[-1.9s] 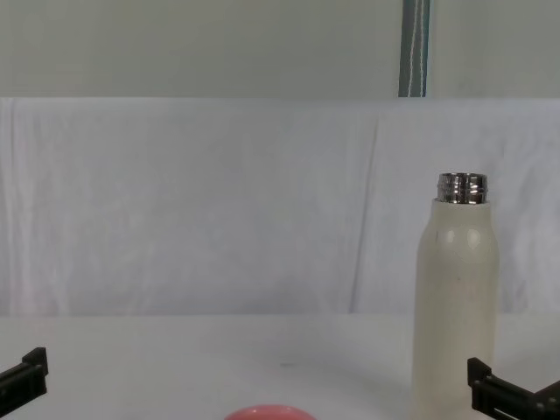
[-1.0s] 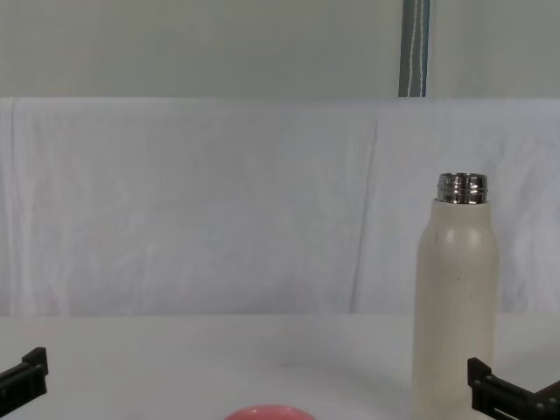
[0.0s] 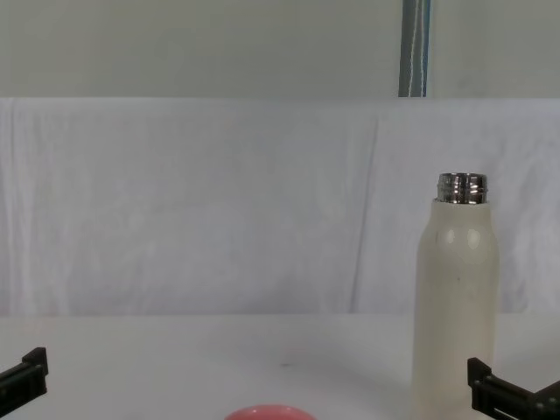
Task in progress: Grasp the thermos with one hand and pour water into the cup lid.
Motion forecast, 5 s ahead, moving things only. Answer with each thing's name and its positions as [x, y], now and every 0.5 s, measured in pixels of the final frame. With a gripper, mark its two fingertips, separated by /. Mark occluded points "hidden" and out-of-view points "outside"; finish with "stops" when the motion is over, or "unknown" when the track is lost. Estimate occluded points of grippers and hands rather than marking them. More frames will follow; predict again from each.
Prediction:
robot's right gripper: [470, 359]/outside [470, 359]/outside [470, 359]/outside [470, 359]/outside [477, 359]/outside [474, 339]/[553, 336] [460, 337]/[534, 332] [449, 344]/[521, 338] [440, 339]/[510, 334] [429, 326]/[497, 324] [419, 323]/[486, 321]

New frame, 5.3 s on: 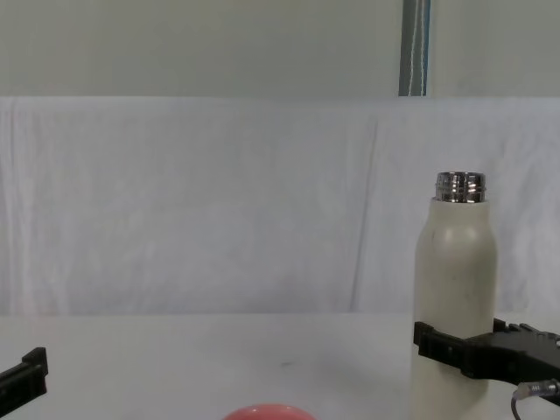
cream thermos bottle: [454, 308] [449, 308] [449, 308] [449, 308] [450, 308] [451, 305] [458, 286] [471, 250] [483, 234] [494, 231] [495, 238]
robot's right gripper: [415, 323]/[481, 322] [406, 321]/[471, 320] [401, 324]/[466, 323] [401, 324]/[465, 323] [403, 324]/[465, 323] [403, 324]/[465, 323] [411, 299]/[473, 297] [422, 262]/[485, 257] [437, 253]/[501, 243] [452, 257]/[519, 237] [451, 278]/[516, 246]

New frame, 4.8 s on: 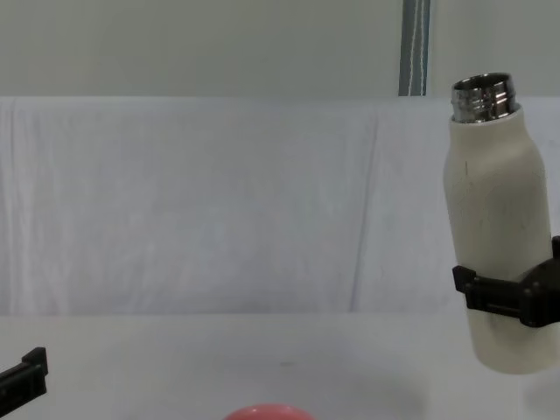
cream thermos bottle: [501, 229] [487, 252] [478, 270] [476, 277] [475, 285] [460, 305] [452, 315] [437, 321] [421, 327] [415, 326] [410, 324]
robot's right gripper: [454, 268]/[521, 240] [442, 297]/[506, 258] [441, 322]/[502, 266] [453, 328]/[510, 262] [455, 337]/[510, 269] [448, 360]/[499, 286] [446, 369]/[494, 291] [433, 373]/[478, 294] [424, 376]/[460, 291] [421, 372]/[455, 286] [417, 364]/[449, 278]

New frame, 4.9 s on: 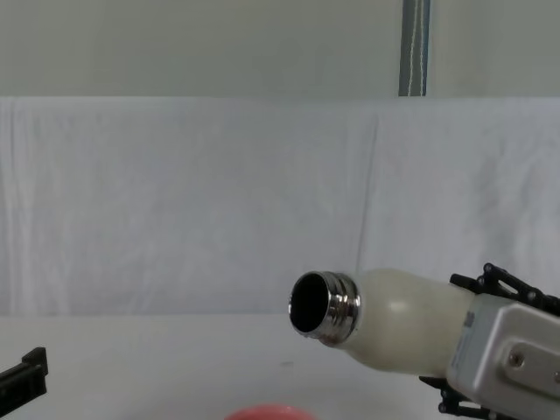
cream thermos bottle: [411, 324] [406, 326] [405, 328] [401, 334] [398, 338] [397, 337] [396, 335] [394, 336] [393, 337] stops
robot's right gripper: [419, 366]/[451, 280] [417, 366]/[445, 279] [419, 364]/[444, 277] [419, 367]/[442, 279] [416, 368]/[437, 280] [417, 365]/[436, 276] [414, 363]/[433, 275] [411, 365]/[429, 277] [413, 363]/[429, 274] [412, 362]/[426, 273] [411, 363]/[424, 274]

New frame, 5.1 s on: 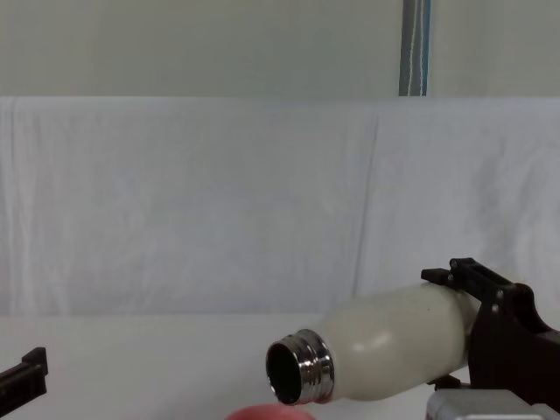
cream thermos bottle: [390, 341] [391, 340] [390, 340] [389, 339] [389, 339] [390, 340] [391, 341] [400, 311] [410, 281] [419, 250] [459, 258]
robot's right gripper: [411, 363]/[423, 274] [412, 361]/[424, 273] [411, 357]/[423, 269] [408, 357]/[419, 269] [411, 358]/[421, 270] [414, 358]/[424, 271] [413, 360]/[423, 273] [412, 363]/[422, 276] [407, 354]/[425, 265] [408, 309]/[456, 236] [432, 275]/[496, 249]

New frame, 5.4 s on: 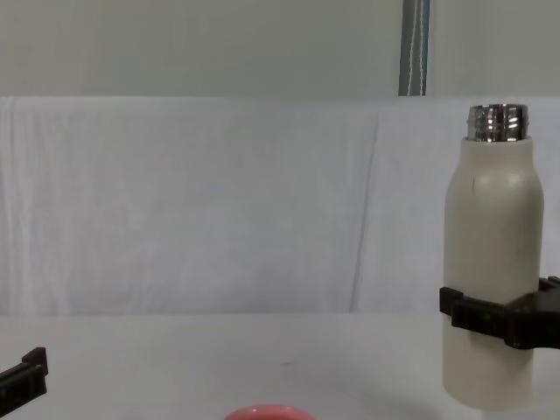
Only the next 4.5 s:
cream thermos bottle: [492, 264] [489, 271] [486, 277] [479, 285] [469, 293] [458, 301] [456, 305] [457, 306] [455, 305] [455, 311]
robot's right gripper: [440, 288]/[504, 278] [450, 297]/[513, 288] [442, 296]/[505, 287] [431, 306]/[493, 300] [417, 306]/[479, 302] [411, 320]/[472, 316] [409, 324]/[470, 321] [410, 325]/[471, 322] [407, 324]/[468, 319] [408, 329]/[469, 324]

